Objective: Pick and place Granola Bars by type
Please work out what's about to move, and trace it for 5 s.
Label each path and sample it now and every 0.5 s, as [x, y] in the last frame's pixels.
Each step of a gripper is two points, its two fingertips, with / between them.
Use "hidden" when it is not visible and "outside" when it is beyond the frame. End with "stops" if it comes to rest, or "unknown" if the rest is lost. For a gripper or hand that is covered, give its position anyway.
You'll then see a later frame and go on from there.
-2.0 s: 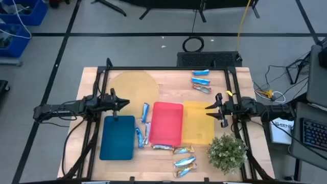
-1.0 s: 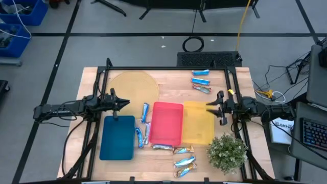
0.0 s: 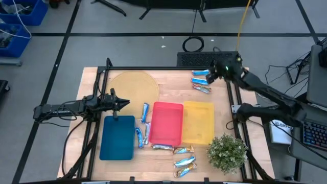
red and green granola bar: [202, 88] [202, 88] [202, 88] [202, 88] [202, 88] [202, 89] [200, 92] [198, 95] [198, 103] [198, 112] [198, 120]
robot's right gripper: [210, 67]/[214, 65] [210, 75]/[213, 73] [205, 84]/[208, 82] [203, 89]/[207, 85] [206, 90]/[210, 86] [206, 90]/[209, 87] [206, 88]/[206, 88] [201, 91]/[201, 91] [205, 113]/[205, 113] [205, 117]/[205, 117] [203, 117]/[203, 115]

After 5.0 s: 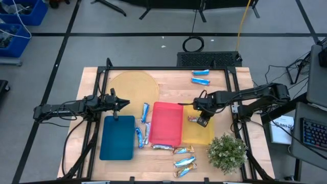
blue granola bar: [201, 81] [201, 81] [201, 81] [201, 81] [201, 81] [201, 82] [200, 83] [196, 82] [198, 99] [199, 120] [199, 126]
robot's right gripper: [203, 117]/[203, 115] [189, 98]/[191, 95] [199, 71]/[203, 68] [203, 81]/[207, 76] [197, 79]/[201, 75] [196, 83]/[200, 79] [199, 84]/[201, 82] [196, 81]/[196, 81] [198, 99]/[198, 98] [199, 125]/[199, 125] [198, 126]/[198, 126]

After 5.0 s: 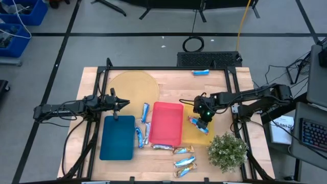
green potted plant: [228, 152] [228, 152] [228, 152] [228, 152] [228, 151] [228, 151] [228, 151] [229, 149] [230, 147] stops
robot's right gripper: [198, 126]/[198, 126] [195, 125]/[196, 123] [187, 117]/[188, 114] [187, 66]/[190, 62] [199, 60]/[202, 57] [199, 71]/[203, 66] [198, 73]/[202, 69] [199, 76]/[203, 73] stops

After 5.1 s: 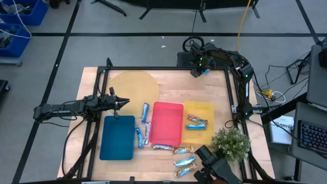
blue granola bar: [201, 72] [201, 72] [200, 74] [196, 76] [197, 87] [200, 110] [200, 113] stops
robot's right gripper: [200, 75]/[203, 72] [199, 72]/[203, 69] [200, 74]/[200, 74] [197, 71]/[197, 71] [196, 82]/[196, 82] [198, 112]/[198, 112] [200, 111]/[200, 111] [195, 111]/[197, 108] [180, 117]/[180, 112] [183, 137]/[183, 131] [186, 152]/[186, 146]

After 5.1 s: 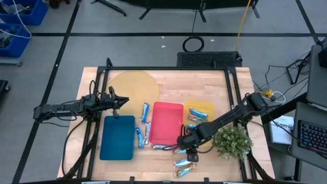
red and green granola bar: [198, 120] [198, 124] [198, 129] [198, 130] hidden [198, 137] stops
blue granola bar: [196, 127] hidden hidden hidden hidden [197, 142] stops
blue granola bar: [198, 113] [198, 119] [198, 124] [197, 127] [197, 131] stops
gold and blue granola bar: [183, 150] [183, 151] [183, 152] [183, 153] [179, 152] [171, 138] [166, 124] [164, 120] stops
robot's right gripper: [187, 152]/[187, 146] [186, 154]/[185, 148] [186, 153]/[186, 148] [188, 153]/[188, 152] [186, 152]/[186, 152] [177, 136]/[177, 136] [172, 124]/[172, 124] [172, 132]/[171, 129] [182, 161]/[181, 156] [190, 161]/[189, 154] [193, 161]/[192, 154]

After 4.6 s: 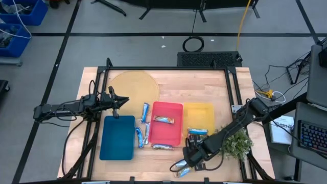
silver and blue granola bar: [185, 163] [185, 163] [185, 163] [183, 160] [172, 145] [162, 126] [162, 121] [163, 124] [164, 127] [165, 130] [165, 130]
purple and silver granola bar: [163, 147] [163, 147] [163, 147] [163, 147] [163, 147] [163, 147] [163, 147] [163, 147] [162, 148] [162, 153] [162, 153]
robot's right gripper: [192, 158]/[191, 151] [193, 161]/[192, 155] [194, 163]/[193, 157] [192, 160]/[192, 160] [183, 151]/[183, 151] [167, 122]/[167, 122] [172, 122]/[172, 122] [170, 127]/[170, 125] [177, 157]/[175, 153] [187, 163]/[185, 159] [190, 169]/[189, 162]

